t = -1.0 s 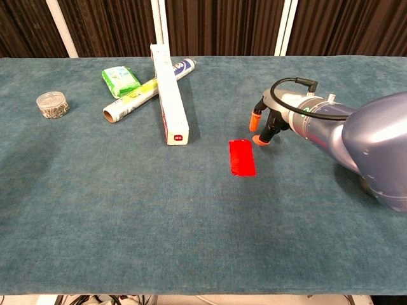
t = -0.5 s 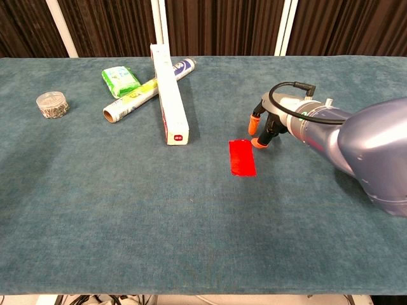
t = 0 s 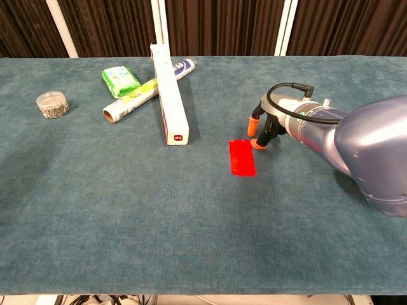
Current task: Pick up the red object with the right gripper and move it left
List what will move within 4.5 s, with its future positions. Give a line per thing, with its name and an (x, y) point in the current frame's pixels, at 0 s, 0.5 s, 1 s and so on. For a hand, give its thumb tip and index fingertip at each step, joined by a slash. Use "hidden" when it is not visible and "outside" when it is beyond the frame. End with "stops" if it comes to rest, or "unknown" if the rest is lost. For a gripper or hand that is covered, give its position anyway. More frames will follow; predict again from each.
red tape strip: (242, 158) (242, 158) (242, 158) (242, 158) (242, 158) (242, 158) (242, 158) (238, 157) (214, 124) (202, 57)
right robot hand: (252, 142)/(251, 135) (254, 142)/(252, 135) (249, 145)/(249, 138) (245, 145)/(245, 139) (243, 145)/(244, 139) (243, 145)/(243, 140) (240, 144)/(241, 139) (226, 139)/(228, 134) (216, 102)/(217, 97) outside

